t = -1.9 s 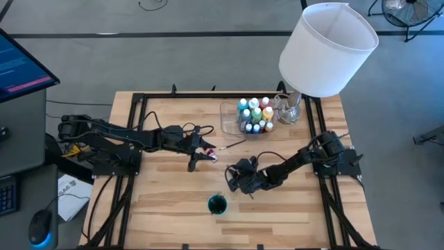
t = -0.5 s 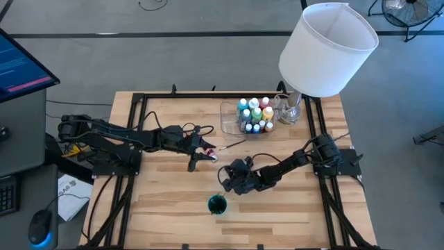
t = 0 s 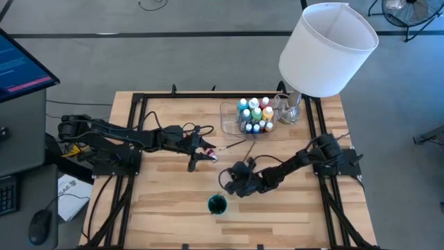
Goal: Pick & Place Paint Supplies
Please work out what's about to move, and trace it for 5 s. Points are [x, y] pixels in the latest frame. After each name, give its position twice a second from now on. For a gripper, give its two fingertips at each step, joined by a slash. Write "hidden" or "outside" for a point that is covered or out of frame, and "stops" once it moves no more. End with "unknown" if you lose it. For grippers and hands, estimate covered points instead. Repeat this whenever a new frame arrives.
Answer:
robot's left gripper: [215, 150]/[215, 155] [215, 150]/[215, 155] [211, 154]/[210, 159] [203, 178]/[201, 183] [200, 186]/[198, 192] [203, 184]/[201, 190] [205, 178]/[204, 185] [201, 178]/[200, 184] stops
robot's right gripper: [230, 171]/[230, 171] [235, 166]/[235, 166] [236, 162]/[236, 162] [227, 182]/[227, 182] [205, 203]/[205, 203] [208, 216]/[208, 216] [204, 206]/[204, 206] [203, 200]/[203, 200] stops

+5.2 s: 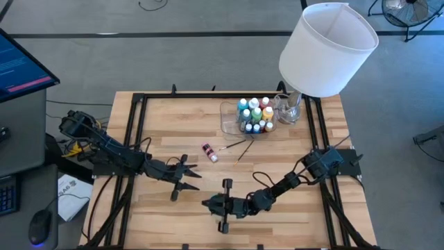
robot's left gripper: [201, 179]/[200, 185] [201, 179]/[200, 185] [201, 179]/[200, 185] [203, 166]/[203, 172] [200, 160]/[201, 165] [202, 146]/[203, 151] [200, 140]/[201, 146] [200, 135]/[201, 140] stops
robot's right gripper: [202, 202]/[202, 201] [201, 203]/[202, 199] [204, 205]/[205, 201] [230, 181]/[233, 178] [238, 168]/[240, 166] [228, 178]/[230, 175] [213, 174]/[213, 170] [234, 150]/[235, 147] [230, 156]/[231, 154] [229, 148]/[230, 148] [236, 143]/[236, 143]

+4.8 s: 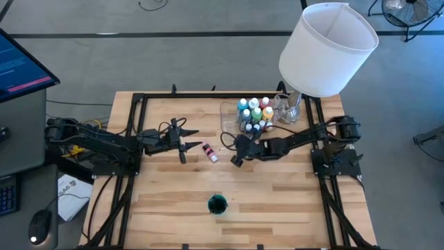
robot's right gripper: [234, 143]/[234, 143] [234, 144]/[234, 144] [237, 145]/[237, 145] [241, 154]/[241, 154] [235, 145]/[235, 145] [237, 147]/[237, 147] [237, 146]/[237, 146] [240, 141]/[240, 141] [239, 138]/[239, 138] [240, 138]/[240, 138] [239, 149]/[239, 149]

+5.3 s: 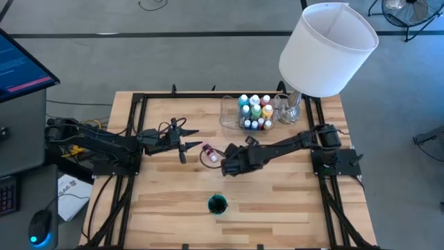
thin brown paintbrush: hidden hidden [266, 171] [265, 170] hidden [264, 171] [263, 176] [261, 182] [259, 186] stops
robot's left gripper: [200, 133]/[201, 138] [200, 134]/[201, 140] [200, 134]/[201, 140] [200, 134]/[201, 140] [200, 134]/[201, 140] [200, 134]/[201, 140] [200, 135]/[201, 141] [200, 135]/[201, 141] [200, 135]/[201, 141] [201, 139]/[202, 145] [201, 142]/[202, 148]
robot's right gripper: [236, 150]/[236, 150] [252, 154]/[252, 154] [268, 163]/[268, 163] [273, 161]/[273, 161] [270, 154]/[270, 154] [269, 158]/[269, 158] [269, 170]/[269, 170] [270, 180]/[270, 180] [266, 185]/[266, 185] [267, 187]/[267, 187] [273, 186]/[273, 186]

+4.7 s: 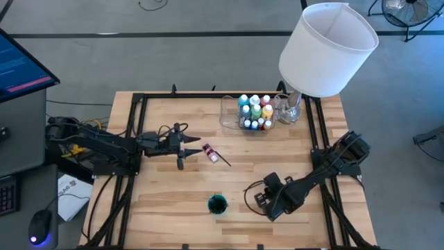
robot's right gripper: [268, 188]/[268, 188] [274, 184]/[274, 184] [275, 176]/[275, 176] [272, 169]/[272, 169] [268, 167]/[268, 167] [250, 168]/[250, 168] [266, 176]/[266, 176] [270, 175]/[270, 175] [264, 169]/[264, 169] [258, 165]/[258, 165] [248, 168]/[248, 168]

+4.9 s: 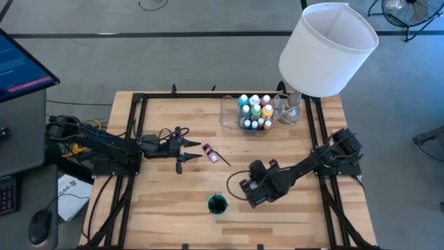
robot's right gripper: [251, 167]/[251, 167] [236, 185]/[236, 185] [252, 194]/[252, 194] [236, 221]/[236, 221] [233, 227]/[233, 227] [241, 206]/[241, 206] [249, 184]/[249, 184] [260, 174]/[260, 174] [256, 174]/[256, 174] [258, 176]/[259, 176] [255, 174]/[261, 173]

